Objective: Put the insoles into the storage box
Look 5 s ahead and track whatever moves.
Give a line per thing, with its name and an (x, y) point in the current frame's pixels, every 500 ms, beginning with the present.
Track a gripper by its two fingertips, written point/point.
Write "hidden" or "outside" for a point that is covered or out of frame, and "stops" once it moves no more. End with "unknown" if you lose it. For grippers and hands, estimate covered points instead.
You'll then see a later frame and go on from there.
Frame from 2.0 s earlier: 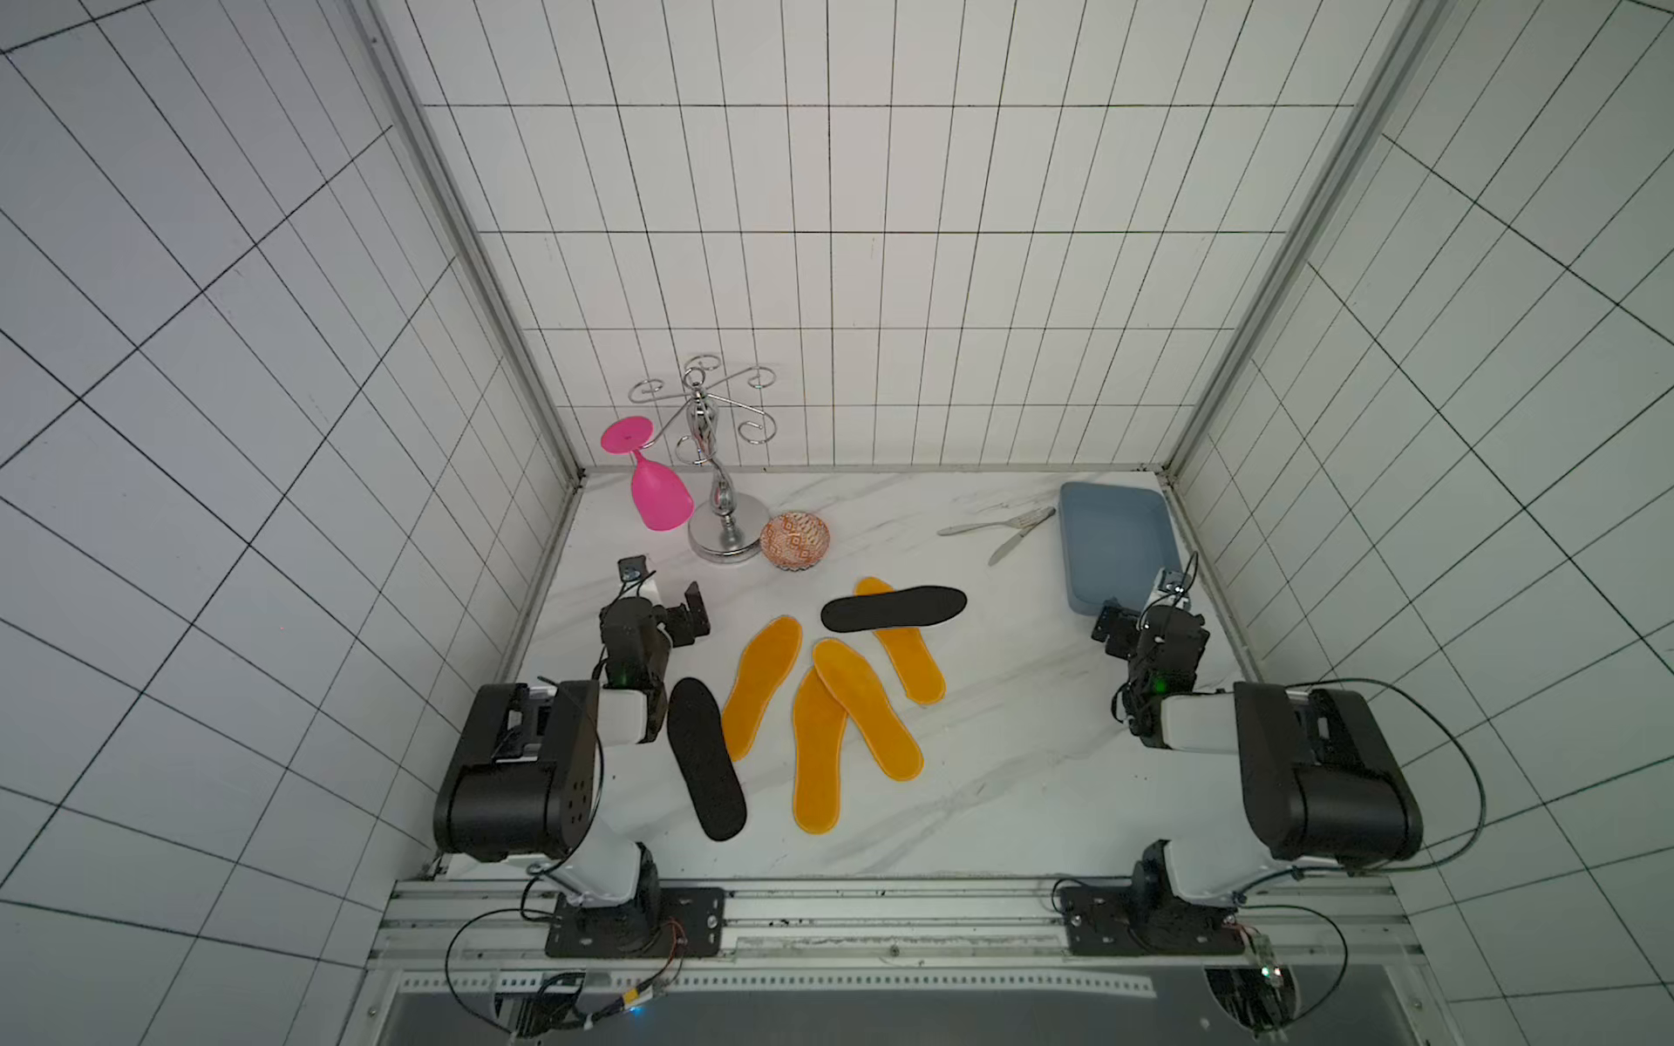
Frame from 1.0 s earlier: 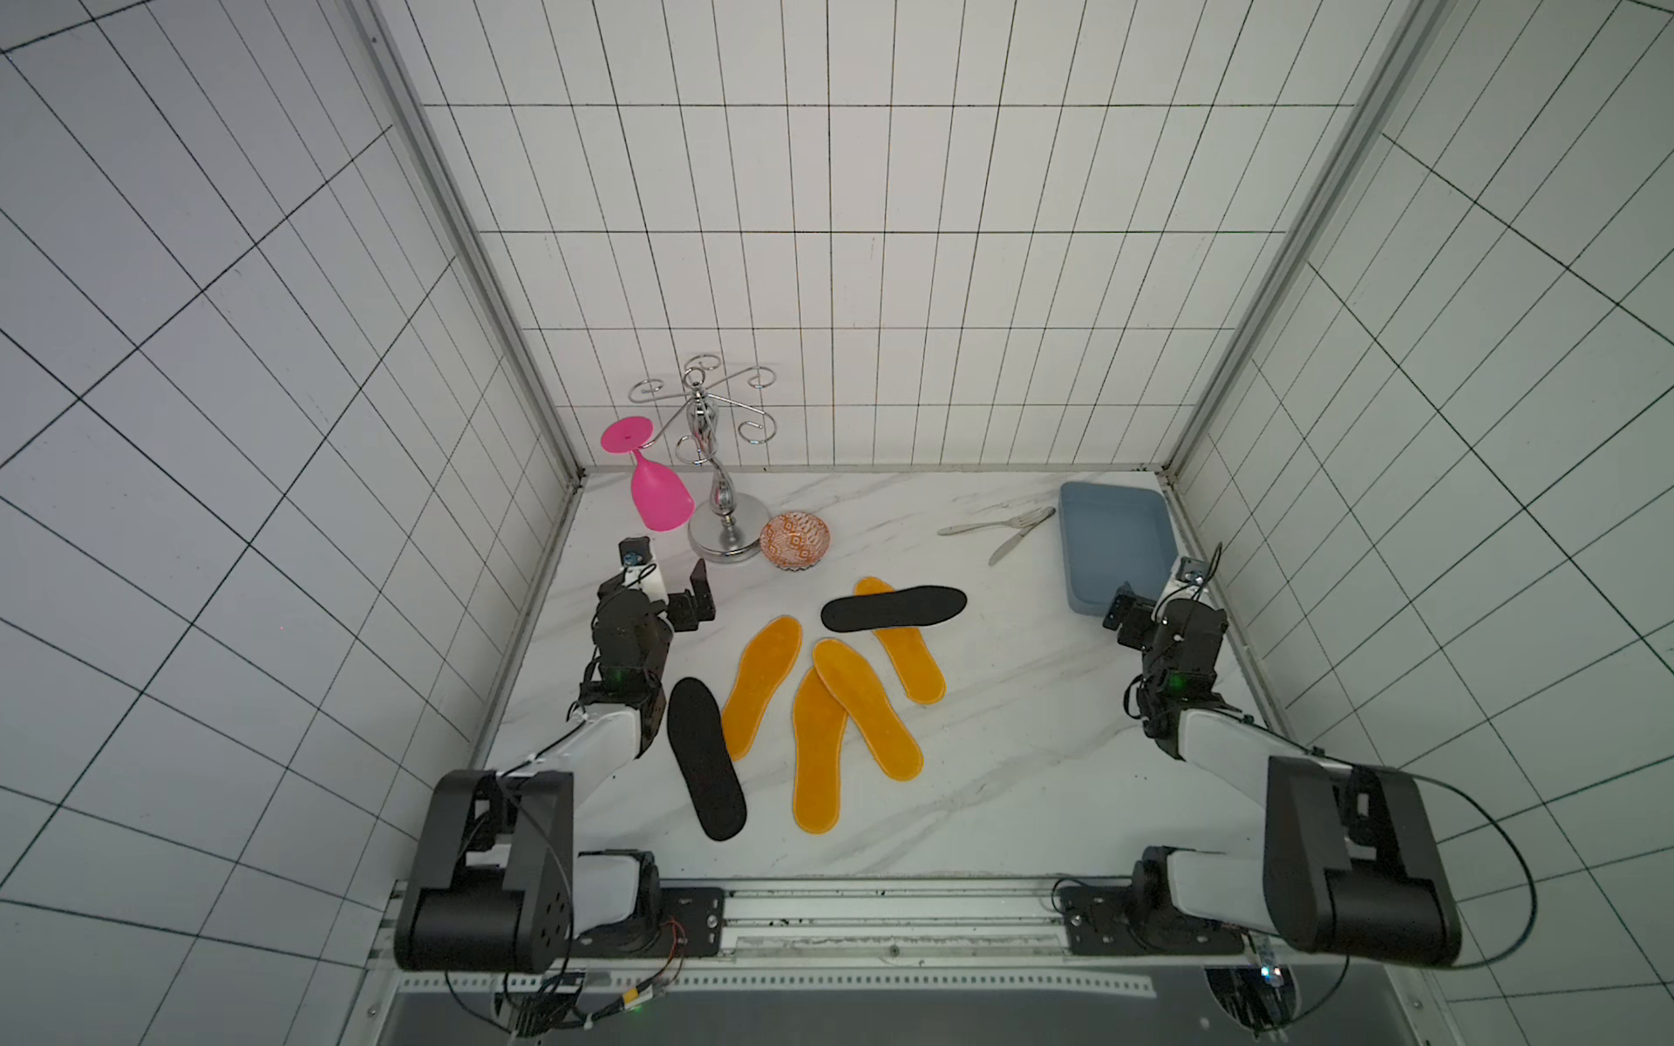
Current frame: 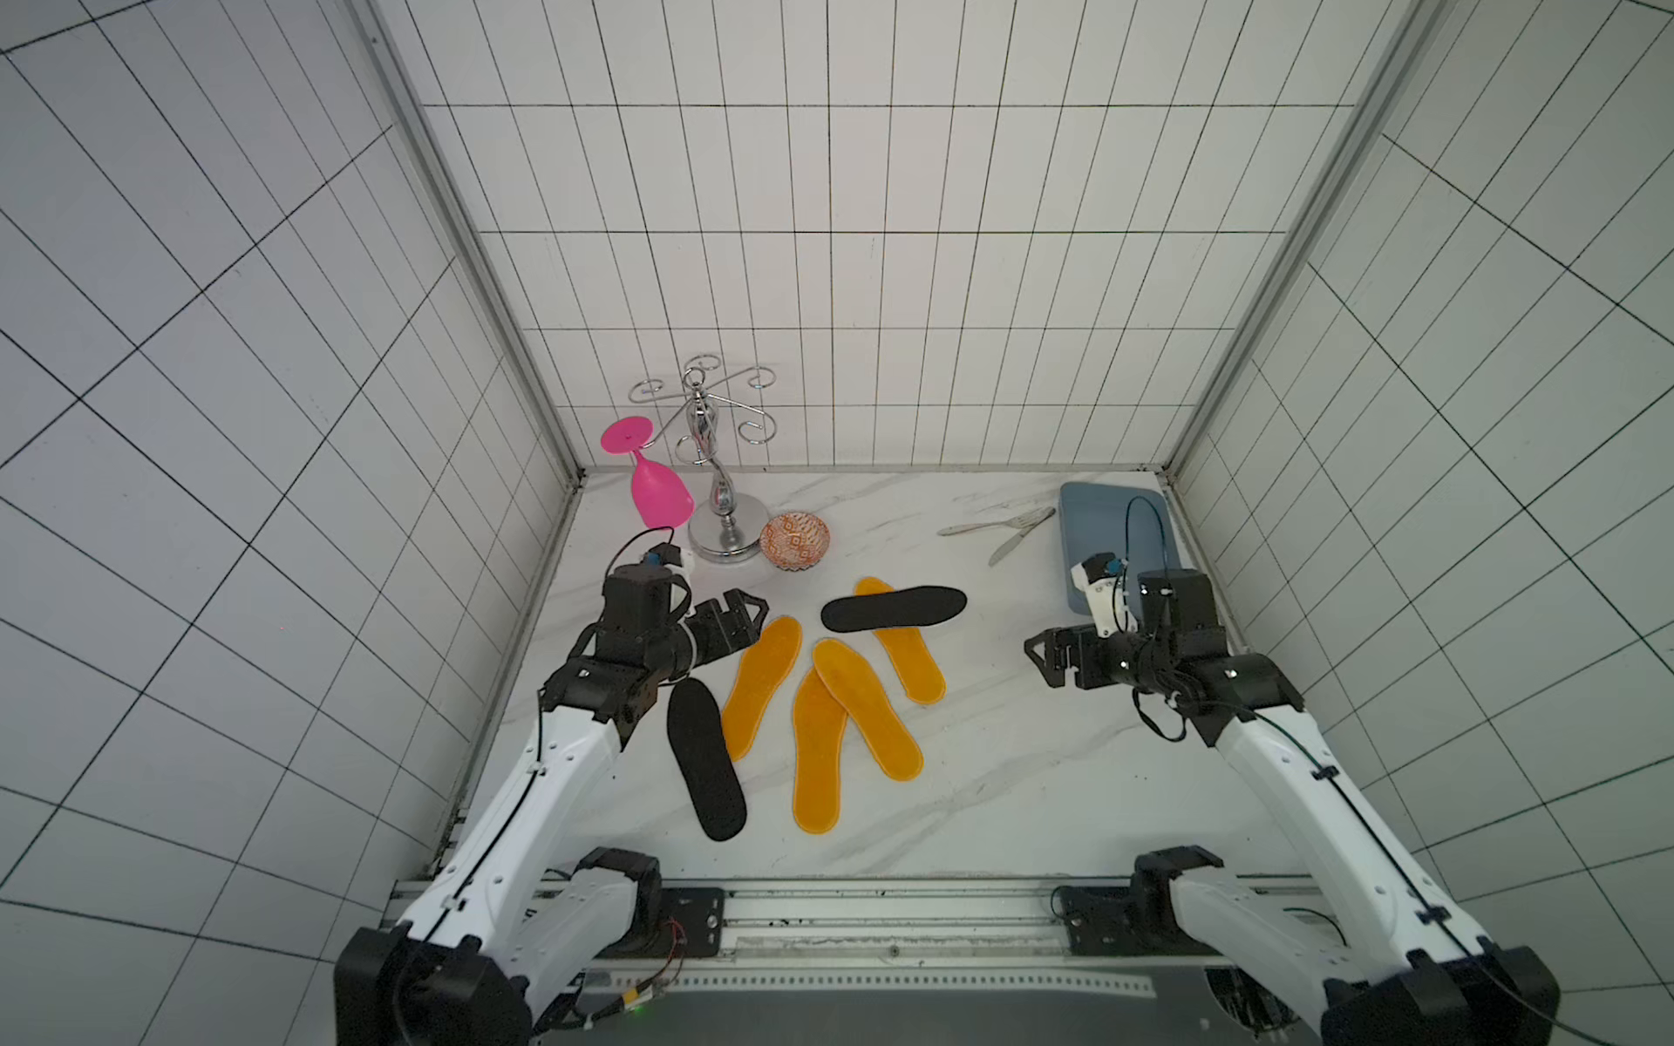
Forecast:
black insole: (706, 758) (706, 758) (706, 758) (706, 758) (706, 758) (712, 751) (729, 719) (761, 654) (835, 618) (876, 600) (926, 585)
robot's left gripper: (715, 628)/(765, 606) (727, 679)/(772, 654) (707, 690)/(751, 665) (660, 728)/(700, 694) (669, 773)/(695, 747) (693, 763)/(699, 759) (698, 736)/(698, 735) (740, 660)/(741, 659) (851, 613)/(851, 613) (870, 598)/(873, 598) (853, 594)/(895, 590)
robot's right gripper: (1025, 647)/(1083, 637) (991, 663)/(1047, 652) (980, 665)/(1036, 655) (972, 663)/(1027, 653) (970, 659)/(1025, 646) (971, 663)/(1026, 649) (968, 664)/(1022, 651) (942, 621)/(987, 622) (904, 599)/(930, 604) (906, 598)/(906, 599) (938, 592)/(939, 592)

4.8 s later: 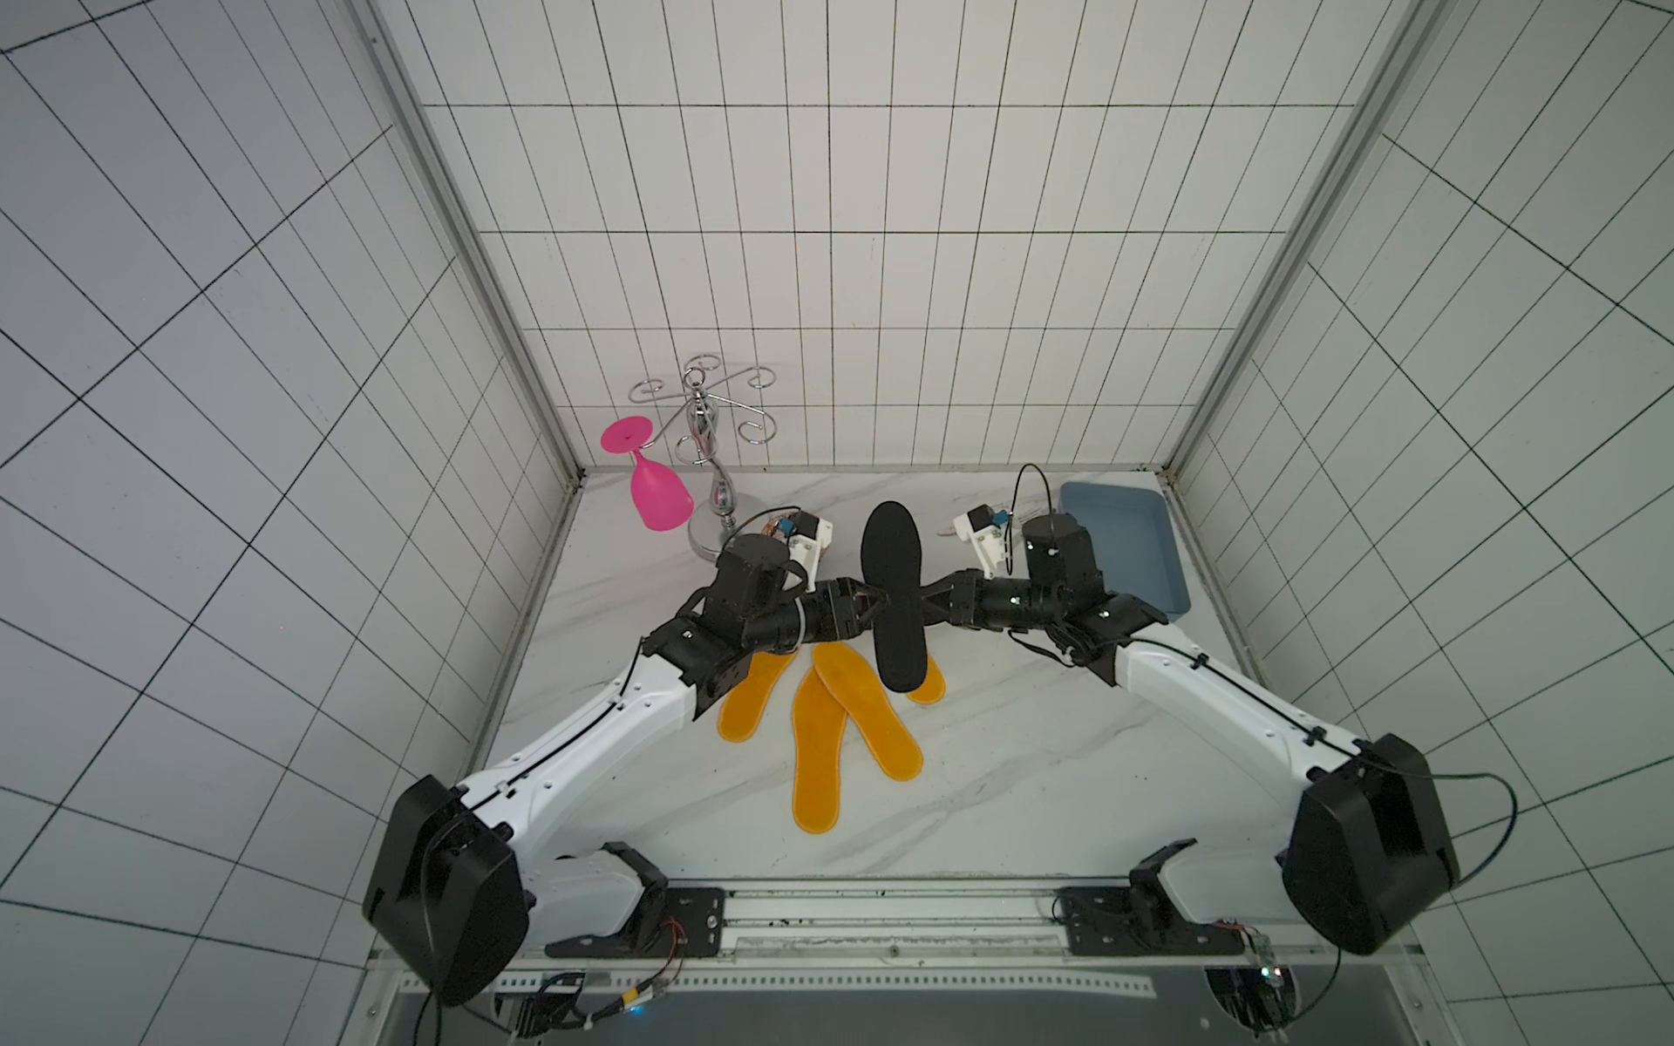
black insole: (895, 594) (973, 573) (1049, 545) (1125, 515) (1104, 536) (1092, 548) stops
robot's left gripper: (860, 601)/(886, 597) (861, 574)/(905, 578) (884, 557)/(927, 564) (877, 564)/(922, 570) (864, 570)/(910, 573) (835, 578)/(881, 578) (829, 584)/(876, 586) (824, 576)/(872, 586) (833, 563)/(875, 578) (847, 586)/(883, 606) (848, 592)/(875, 611)
robot's right gripper: (913, 596)/(914, 596) (990, 578)/(992, 578) (1084, 553)/(1085, 554) (1142, 516)/(1143, 517) (1121, 539)/(1122, 539) (1106, 555)/(1107, 556) (1097, 547)/(1116, 556) (1122, 506)/(1154, 518) (1066, 540)/(1104, 553) (1036, 592)/(1074, 603) (1029, 598)/(1066, 607)

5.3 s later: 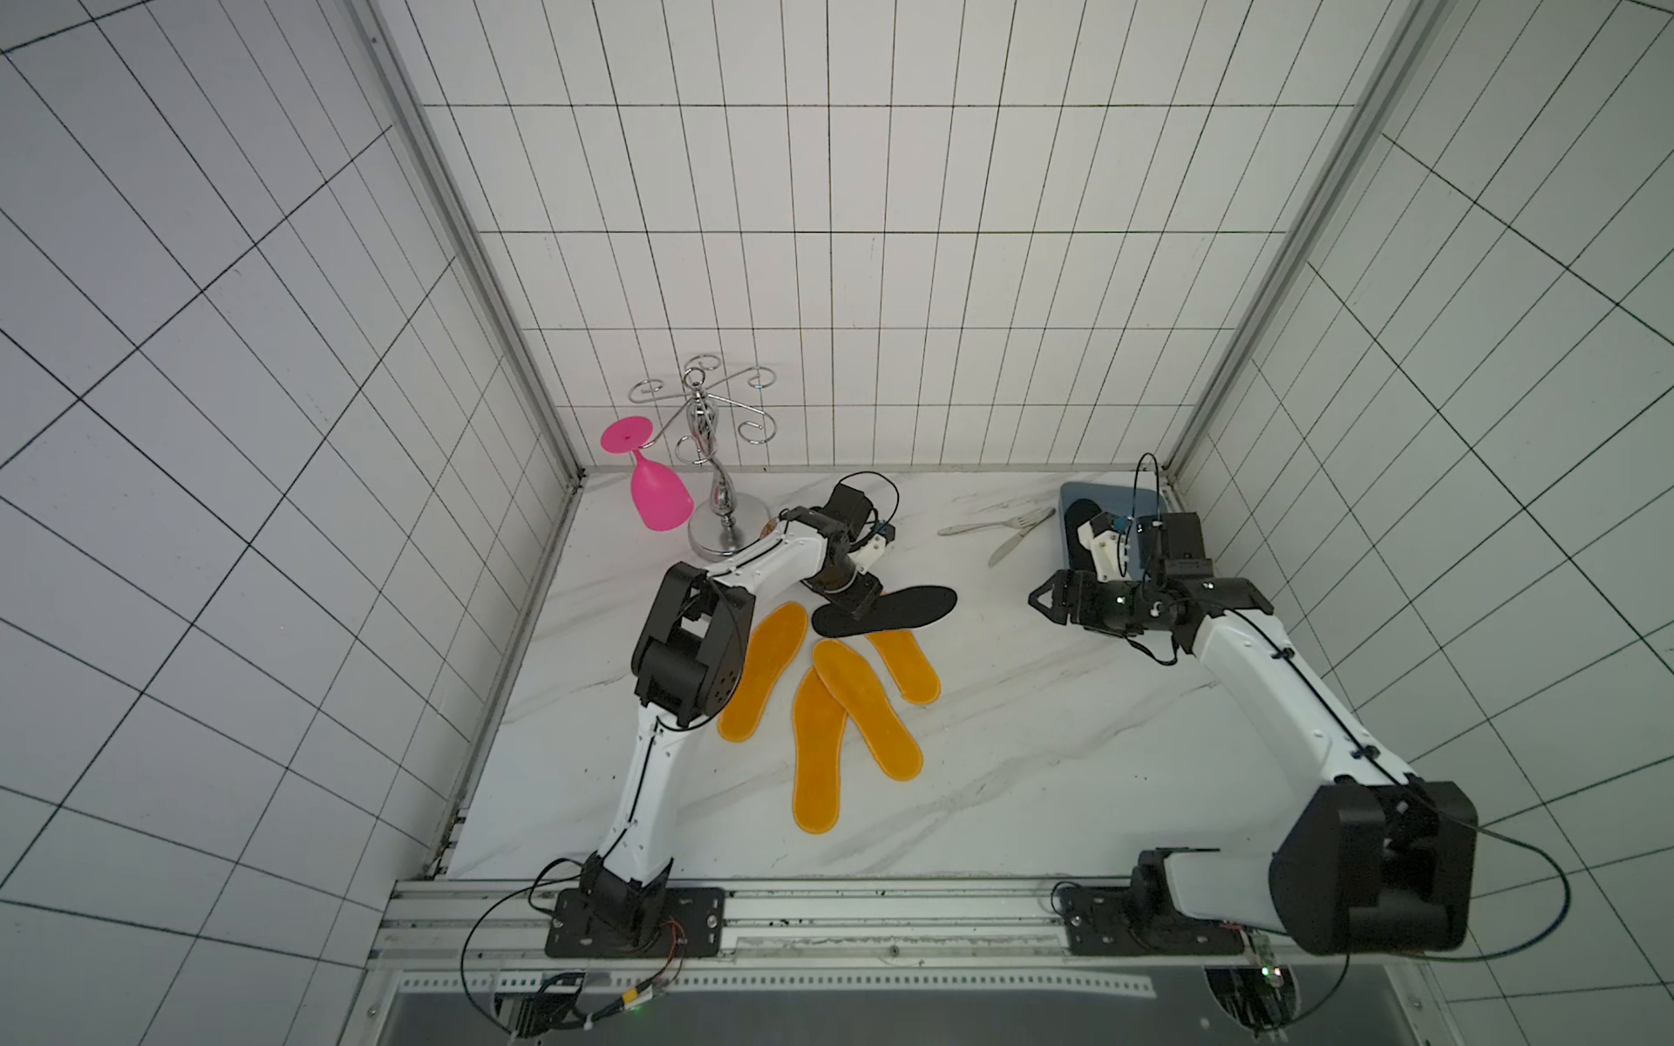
black insole: (887, 609) (884, 609) (882, 596) (887, 599) (891, 586) (918, 560) (940, 537) (950, 530) (958, 534) (965, 539) (1031, 539)
robot's left gripper: (850, 598)/(873, 614) (855, 605)/(867, 613) (857, 608)/(858, 609) (862, 603)/(863, 603) (863, 602)/(863, 602) (897, 570)/(898, 570) (925, 552)/(925, 552) (930, 553)/(931, 553) (928, 556)/(940, 555) (915, 547)/(951, 545) (937, 543)/(976, 543)
robot's right gripper: (1029, 600)/(1066, 609) (1028, 602)/(1066, 611) (1029, 603)/(1066, 612) (1026, 600)/(1063, 610) (1020, 586)/(1053, 599) (1000, 548)/(1022, 566) (972, 547)/(985, 559) (963, 554)/(969, 560) (966, 545)/(967, 546) (990, 553)/(991, 554) (1055, 554)/(1057, 554)

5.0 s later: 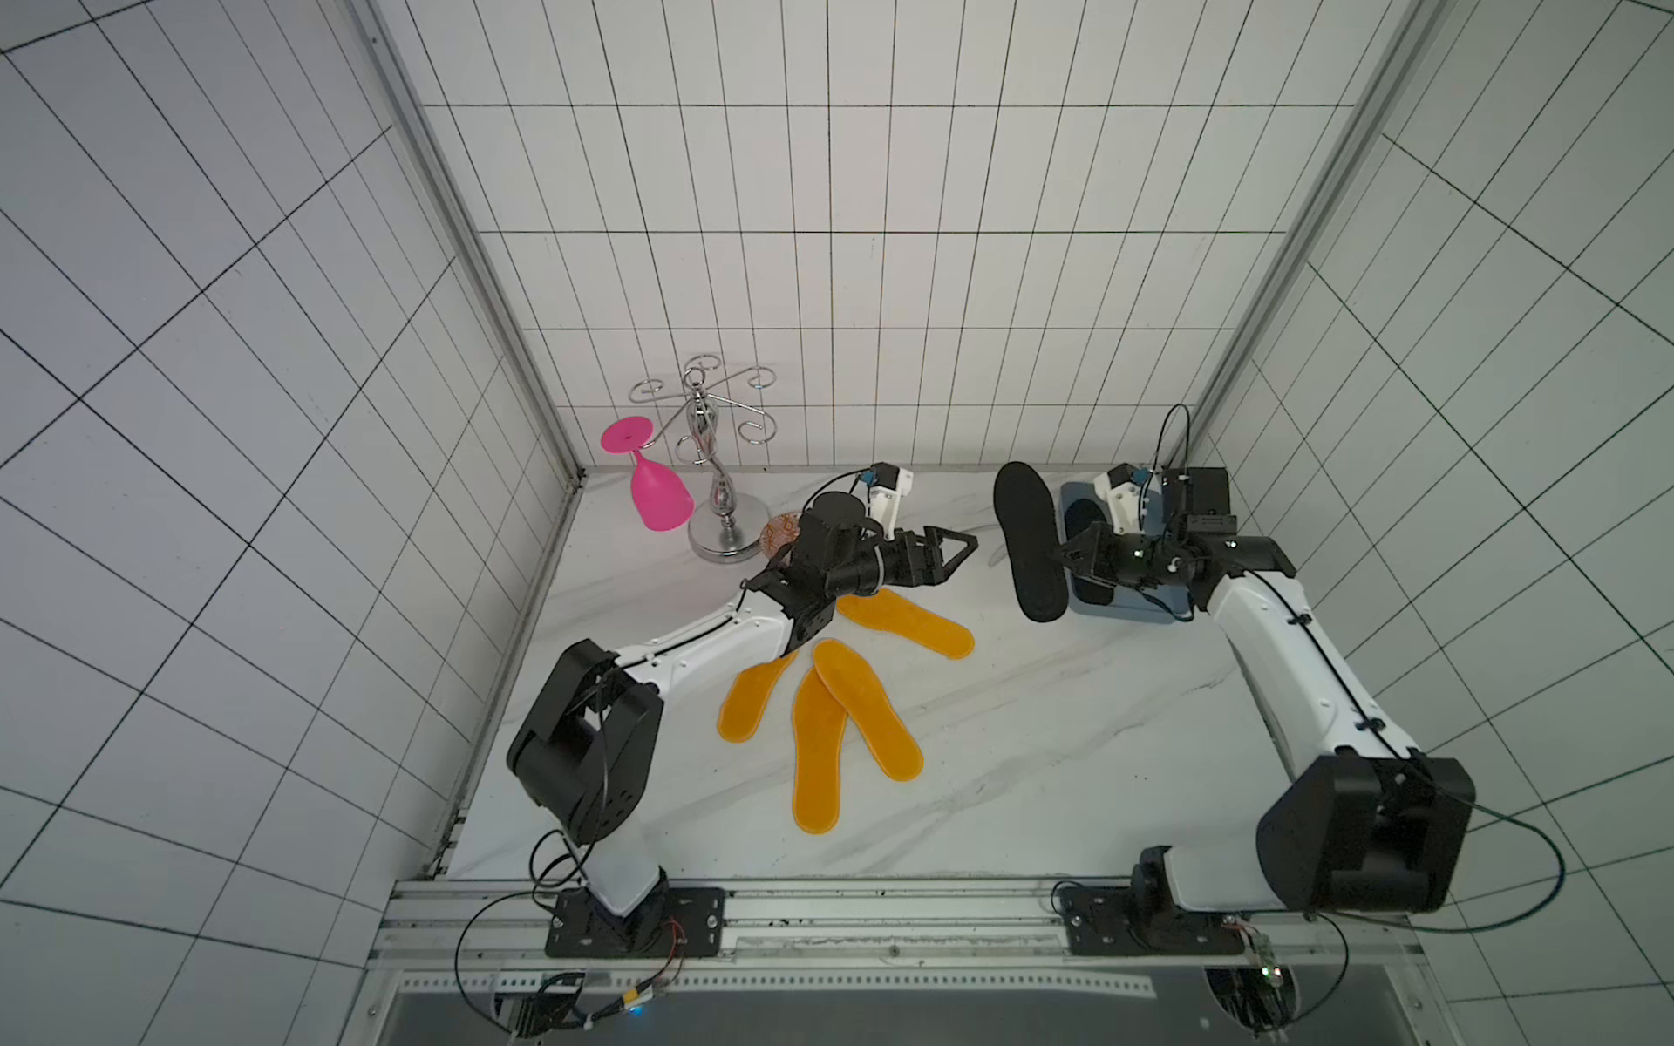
black insole: (1031, 539) (1112, 528) (1140, 532) (1141, 536) (1136, 544) (1143, 546) (1144, 550) (1146, 552) (1146, 552) (1146, 552) hidden
robot's left gripper: (937, 543)/(976, 543) (940, 550)/(982, 550) (939, 553)/(980, 552) (926, 552)/(966, 547) (927, 549)/(966, 544) (923, 551)/(962, 545) (922, 551)/(961, 545) (920, 547)/(961, 543) (878, 542)/(921, 538) (850, 572)/(896, 570) (762, 615)/(809, 610)
robot's right gripper: (1055, 554)/(1057, 554) (1138, 538)/(1139, 538) (1171, 535)/(1173, 536) (1164, 546)/(1165, 547) (1160, 559)/(1162, 559) (1163, 563)/(1165, 563) (1160, 561)/(1173, 567) (1173, 526)/(1197, 534) (1113, 494)/(1151, 507) (1056, 539)/(1108, 554) (1016, 573)/(1068, 580)

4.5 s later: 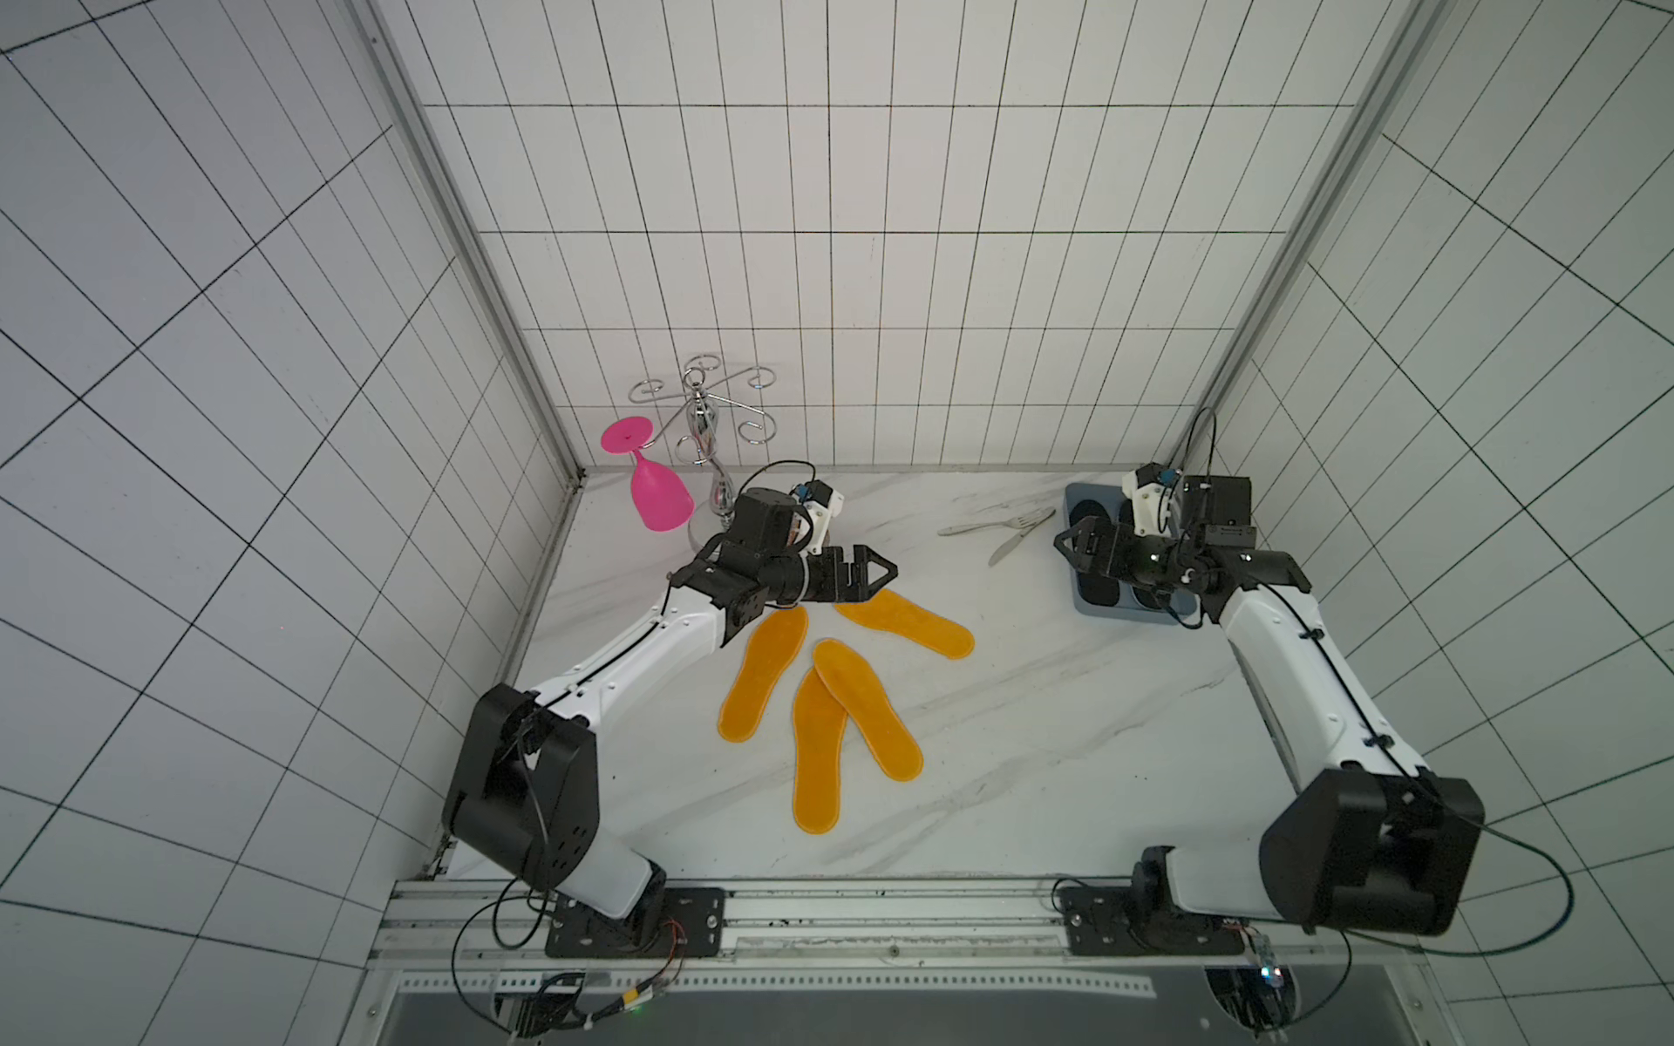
orange insole: (764, 669) (764, 669) (764, 669) (764, 665) (768, 652) (787, 628) (842, 586) (864, 578) (866, 582) (884, 585) (926, 571)
robot's left gripper: (848, 574)/(895, 572) (751, 621)/(799, 615) (724, 663)/(762, 660) (740, 664)/(764, 662) (760, 660)/(761, 660) (767, 628)/(767, 628) (840, 585)/(840, 585) (853, 582)/(854, 582) (856, 585)/(860, 584) (844, 569)/(886, 556) (854, 552)/(900, 542)
robot's right gripper: (1055, 541)/(1107, 556) (1014, 575)/(1066, 582) (999, 587)/(1052, 589) (991, 594)/(1043, 596) (988, 596)/(1040, 600) (970, 572)/(1014, 585) (888, 569)/(912, 576) (879, 581)/(890, 584) (878, 579)/(879, 579) (893, 581)/(894, 581) (936, 565)/(937, 565)

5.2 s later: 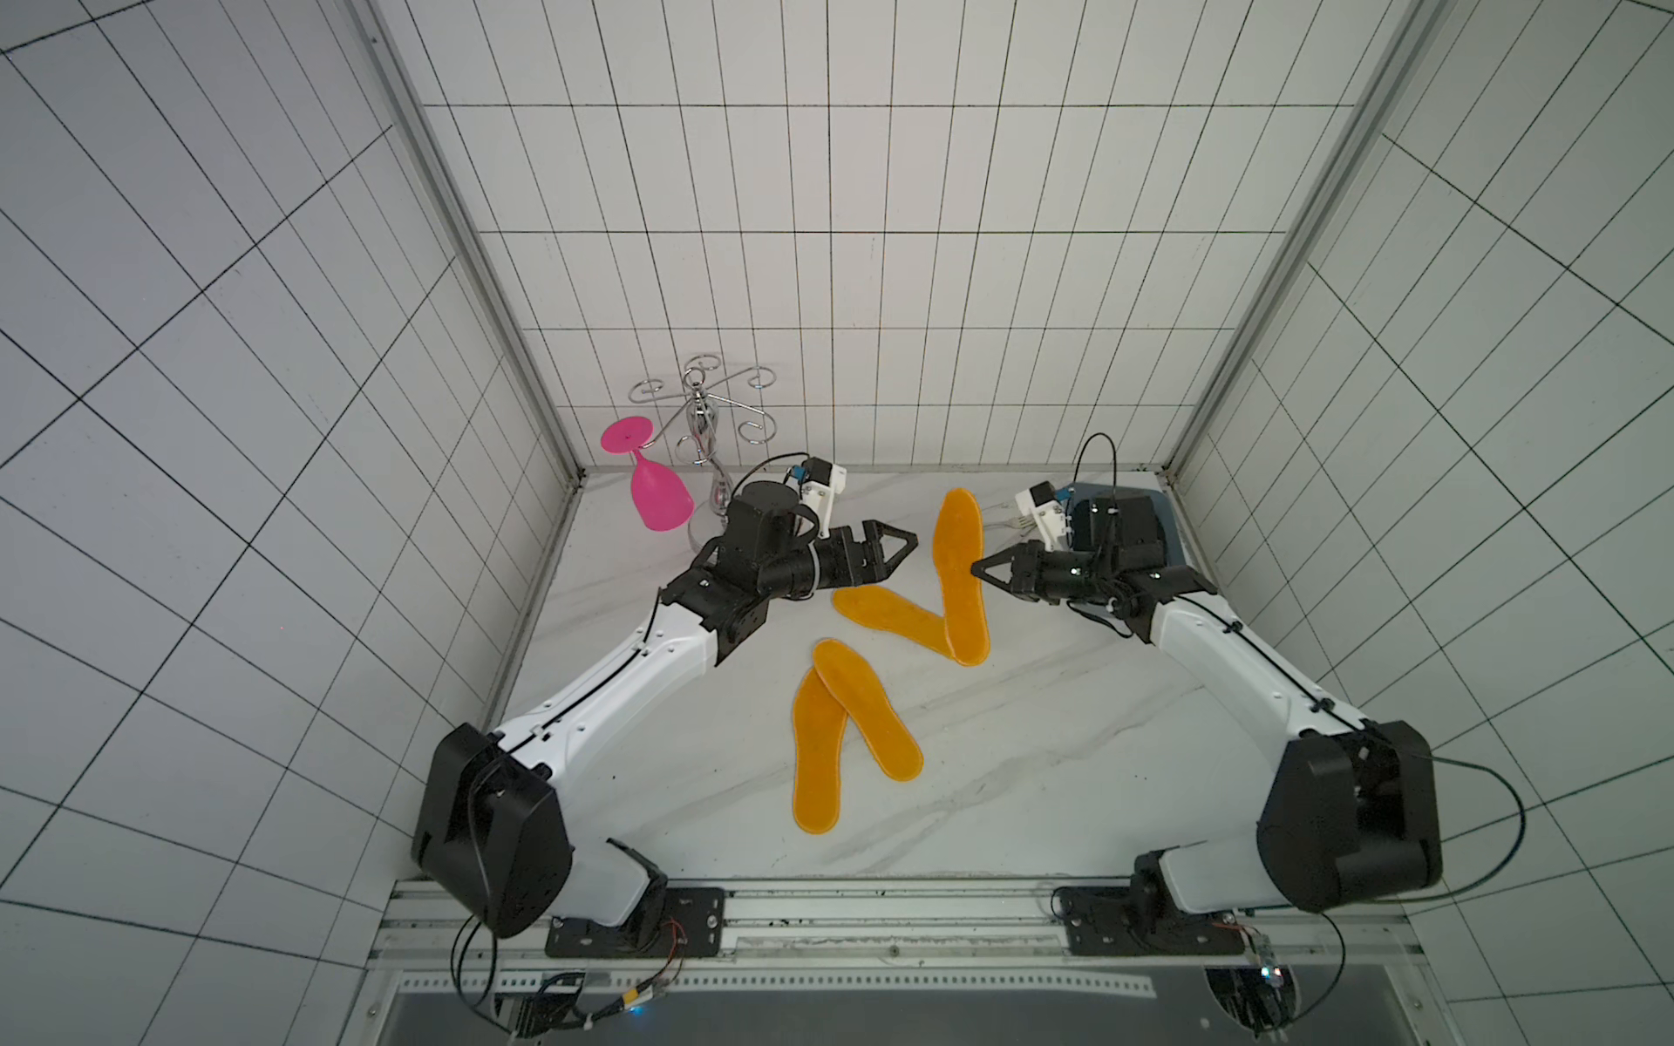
orange insole: (960, 575) (1032, 553) (1086, 539) (1101, 537) (1093, 541) stops
robot's left gripper: (869, 549)/(914, 541) (891, 557)/(934, 548) (905, 551)/(947, 541) (908, 559)/(949, 549) (909, 564)/(951, 551) (907, 573)/(950, 559) (905, 576)/(949, 563) (904, 579)/(948, 566) (890, 585)/(938, 575) (833, 575)/(883, 568) (805, 599)/(858, 591)
robot's right gripper: (972, 568)/(974, 568) (1066, 541)/(1067, 542) (1106, 529)/(1107, 530) (1118, 526)/(1119, 527) (1107, 535)/(1108, 536) (1105, 543)/(1106, 543) (1105, 545)/(1113, 551) (1109, 540)/(1128, 551) (1125, 497)/(1154, 508) (1064, 517)/(1107, 529) (985, 573)/(1034, 570)

